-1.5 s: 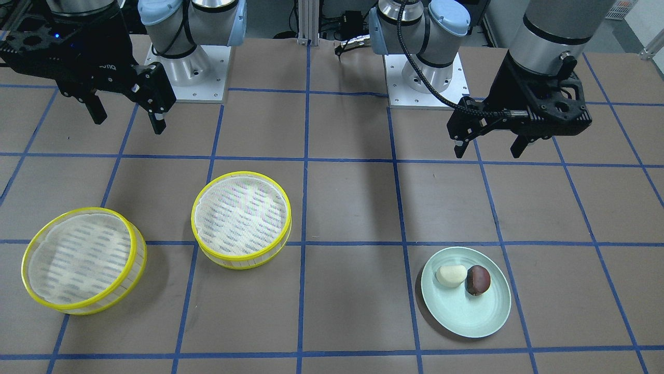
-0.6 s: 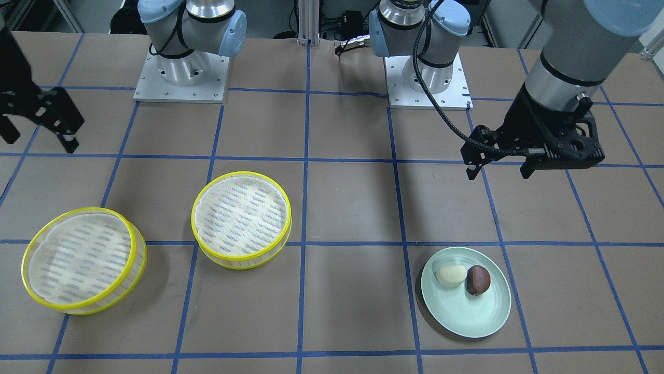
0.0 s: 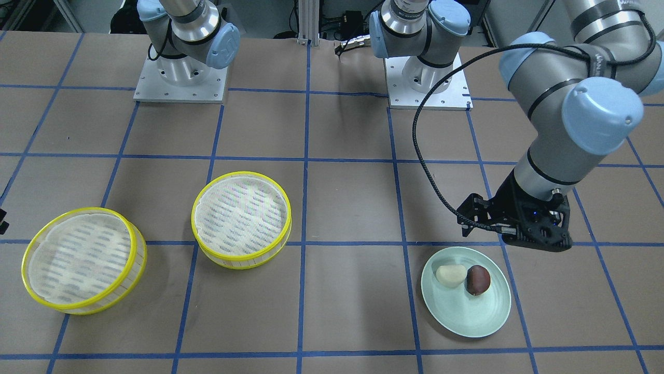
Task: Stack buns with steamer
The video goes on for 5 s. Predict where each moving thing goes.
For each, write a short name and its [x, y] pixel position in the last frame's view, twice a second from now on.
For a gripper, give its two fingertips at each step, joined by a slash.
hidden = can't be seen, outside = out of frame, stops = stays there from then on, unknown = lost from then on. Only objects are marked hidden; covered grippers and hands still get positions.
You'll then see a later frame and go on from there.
white bun: [450, 275] [450, 275] [450, 275] [450, 275] [426, 273] [399, 270] hidden hidden hidden [271, 217] [271, 217]
yellow-rimmed steamer tray: [84, 261] [84, 261] [84, 261] [84, 261] [74, 252] [64, 242] [64, 237] [65, 232] [72, 232] [88, 237] [128, 231]
robot's left gripper: [512, 239]/[465, 232] [491, 269]/[450, 254] [474, 279]/[441, 260] [461, 280]/[446, 270] [448, 280]/[445, 278] [407, 266]/[404, 265] [342, 238]/[339, 238] [289, 216]/[286, 216] [266, 209]/[263, 209] [277, 208]/[250, 208] [293, 209]/[254, 208]
robot's right gripper: [3, 225]/outside [22, 248]/outside [37, 248]/[10, 248] [41, 250]/[23, 250] [35, 250]/[30, 250] [12, 237]/[8, 237] [4, 222]/outside [8, 221]/[4, 221] [14, 222]/[10, 222] [34, 226]/[30, 226] [49, 224]/[45, 224]

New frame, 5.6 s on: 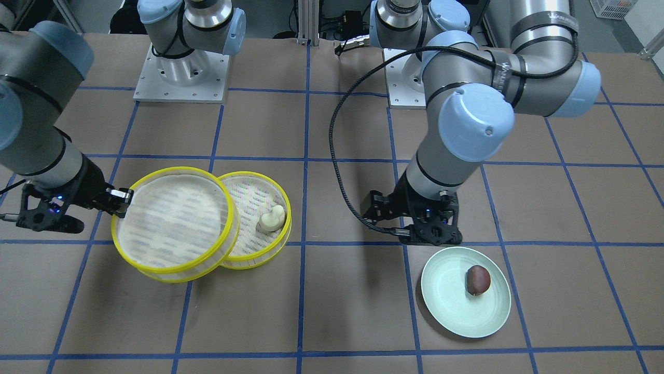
brown bun: [478, 279] [478, 279] [478, 279] [478, 279] [470, 283] [471, 287] [478, 285] [450, 269] [394, 243] [322, 209] [290, 198]
yellow-rimmed steamer tray: [175, 223] [214, 205] [231, 201] [233, 207] stops
robot's left gripper: [416, 227]/[372, 225] [496, 241]/[453, 236] [510, 271]/[469, 265] [493, 277]/[455, 268] [482, 279]/[453, 271] [472, 280]/[466, 278] [483, 282]/[477, 281] [478, 263]/[474, 263] [413, 238]/[409, 238] [320, 199]/[316, 199] [284, 183]/[280, 182]
robot's right gripper: [123, 212]/[119, 212] [165, 185]/[162, 185] [187, 192]/[183, 192] [185, 196]/[182, 196] [189, 195]/[186, 195] [190, 197]/[184, 196] [200, 195]/[164, 190] [163, 171]/[114, 165] [124, 159]/[69, 151] [113, 160]/[56, 150] [123, 160]/[67, 151]

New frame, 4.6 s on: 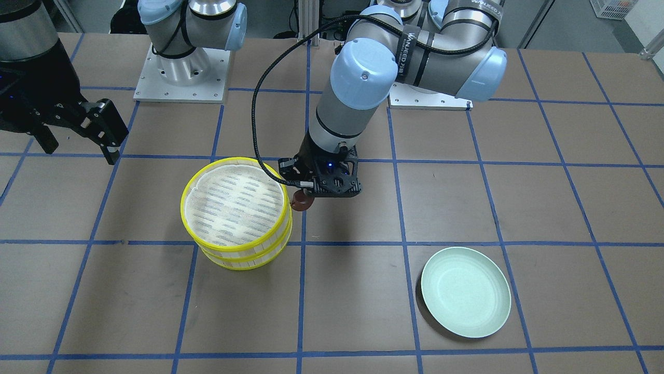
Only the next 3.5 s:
brown bun: [302, 199] [286, 198] [271, 196] [263, 195] [256, 194] [248, 193] stops
robot's left gripper: [305, 192]/[301, 192] [280, 181]/[276, 181] [279, 184]/[269, 184] [297, 184]/[259, 184] [347, 198]/[304, 198] [438, 193]/[391, 191] [492, 165]/[441, 162] [495, 155]/[445, 153]
robot's right gripper: [114, 160]/[57, 150] [128, 160]/[72, 152] [134, 160]/[80, 154] [135, 161]/[80, 154] [141, 159]/[86, 153] [153, 158]/[100, 151] [170, 158]/[119, 149] [171, 158]/[120, 149]

